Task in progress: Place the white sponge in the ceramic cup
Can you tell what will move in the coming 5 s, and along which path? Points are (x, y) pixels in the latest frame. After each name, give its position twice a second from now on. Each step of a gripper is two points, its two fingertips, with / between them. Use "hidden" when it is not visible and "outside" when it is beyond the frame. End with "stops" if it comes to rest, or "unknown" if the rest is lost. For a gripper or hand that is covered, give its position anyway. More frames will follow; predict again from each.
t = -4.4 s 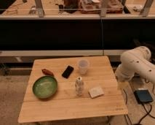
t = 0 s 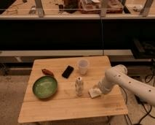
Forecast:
white sponge: (96, 92) (96, 92) (95, 91) (92, 88) (90, 86) (88, 83) (86, 80) (84, 77) (82, 74) (80, 71) (78, 68)
robot's right gripper: (101, 99)/(93, 87) (102, 98)/(94, 86) (100, 95)/(93, 84) (100, 96)/(93, 85) (100, 96)/(93, 86) (99, 93)/(95, 87) (98, 88)/(97, 86) (101, 83)/(100, 80) (104, 71)/(103, 68) (99, 64)/(98, 61) (89, 62)/(88, 60)

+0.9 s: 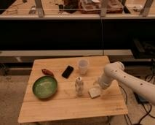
white sponge: (95, 92) (93, 89) (91, 86) (89, 83) (87, 80) (84, 78) (82, 75) (80, 72) (78, 69) (76, 66) (73, 64)
robot's right gripper: (100, 95)/(93, 83) (100, 96)/(92, 85) (100, 97)/(93, 86) (99, 93)/(95, 87) (98, 89)/(96, 87) (100, 85)/(99, 82) (104, 73)/(102, 70) (101, 64)/(100, 62) (92, 62)/(90, 60) (83, 62)/(82, 60) (75, 63)/(73, 61)

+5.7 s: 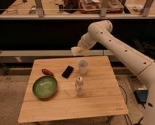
white sponge: (76, 51) (76, 53) (76, 54) (76, 56) (76, 58) (77, 60) (77, 62) (76, 62) (76, 62) (78, 59) (82, 55)
robot's right gripper: (80, 51)/(78, 49) (84, 51)/(83, 48) (86, 52)/(85, 49) (87, 54)/(86, 50) (81, 56)/(80, 55) (80, 59)/(80, 57) (80, 60)/(79, 59) (79, 61)/(78, 59) (78, 61)/(78, 59) (81, 57)/(81, 55) (86, 55)/(85, 51)

